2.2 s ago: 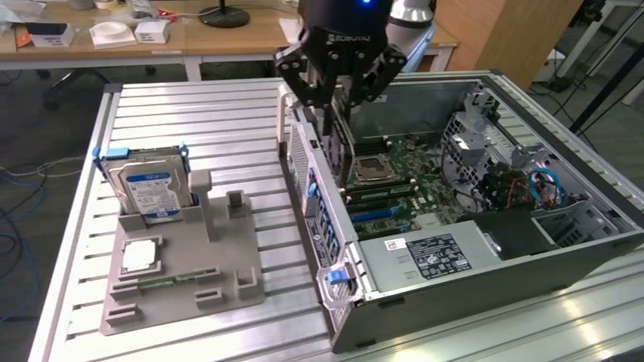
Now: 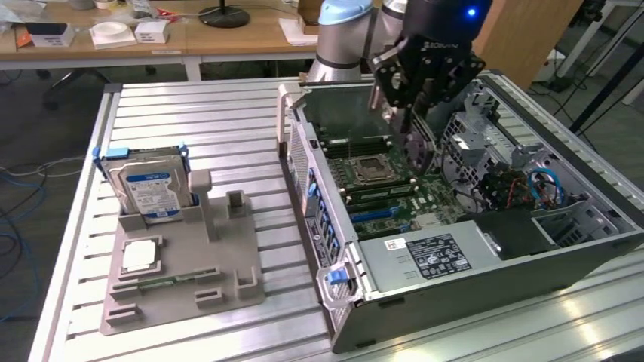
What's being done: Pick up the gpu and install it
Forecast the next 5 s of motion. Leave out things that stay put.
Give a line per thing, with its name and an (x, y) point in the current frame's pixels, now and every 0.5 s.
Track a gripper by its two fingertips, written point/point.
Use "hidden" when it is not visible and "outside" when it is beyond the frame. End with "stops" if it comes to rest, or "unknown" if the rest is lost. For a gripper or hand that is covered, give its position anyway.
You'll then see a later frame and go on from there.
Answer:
graphics card: (406, 126) (419, 125) (434, 125) (441, 125) (447, 125) (447, 125) (447, 125) (446, 128) (444, 132) (441, 137) (439, 141)
gripper: (412, 127)/(400, 129) (427, 127)/(415, 128) (441, 126)/(430, 127) (455, 125)/(444, 126) (455, 125)/(445, 126) (455, 125)/(445, 126) (455, 125)/(445, 126) (455, 126)/(444, 127) (453, 131)/(442, 132) (450, 136)/(439, 137) (448, 140)/(437, 142)

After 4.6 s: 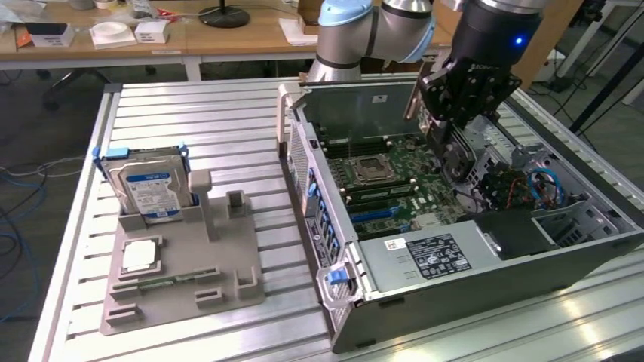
graphics card: (441, 138) (439, 142) (437, 146) (436, 149) (435, 152) (433, 155) (432, 158) (430, 161) (429, 164) stops
gripper: (450, 137)/(439, 138) (448, 141)/(437, 143) (445, 146)/(435, 147) (443, 150)/(433, 151) (442, 153)/(431, 154) (440, 156)/(430, 157) (439, 159)/(429, 161) (437, 164)/(427, 165) (435, 168)/(425, 169) stops

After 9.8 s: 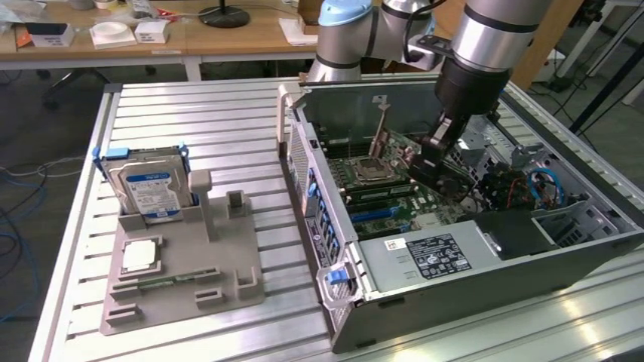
gripper: (432, 167)/(427, 173) (432, 166)/(428, 172) (435, 165)/(433, 172) (435, 165)/(434, 172) (436, 165)/(435, 172) (436, 165)/(436, 172) stops

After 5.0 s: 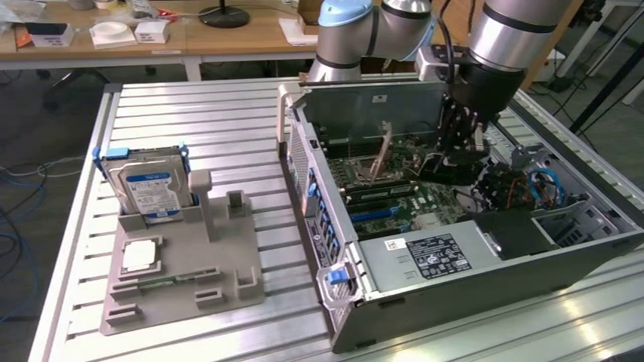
graphics card: (429, 160) (429, 160) (429, 160) (429, 160) (429, 160) (430, 161) (430, 162) (428, 164) (423, 167) (415, 171) (404, 176)
gripper: (438, 164)/(440, 172) (438, 164)/(441, 172) (438, 164)/(441, 172) (437, 164)/(441, 172) (437, 164)/(442, 172) (437, 164)/(443, 172) (439, 164)/(444, 172) (440, 164)/(445, 171) (436, 168)/(441, 175) (426, 172)/(431, 180) (415, 176)/(420, 184)

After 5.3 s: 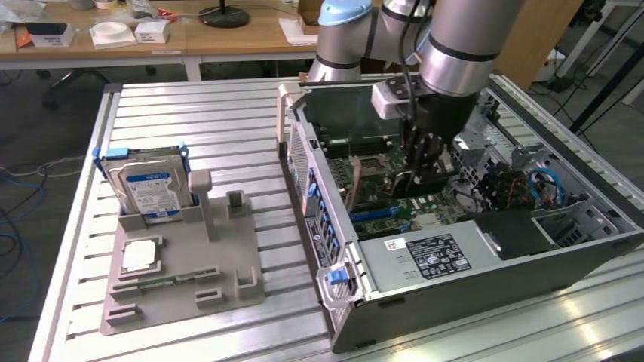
graphics card: (397, 179) (395, 181) (393, 182) (391, 184) (389, 185) (385, 188) (378, 189) (374, 190) (373, 191) stops
gripper: (408, 180)/(412, 188) (403, 183)/(407, 192) (402, 184)/(407, 192) (400, 186)/(405, 194) (398, 188)/(402, 196) (395, 189)/(399, 197) (390, 191)/(393, 199) (383, 193)/(386, 201) stops

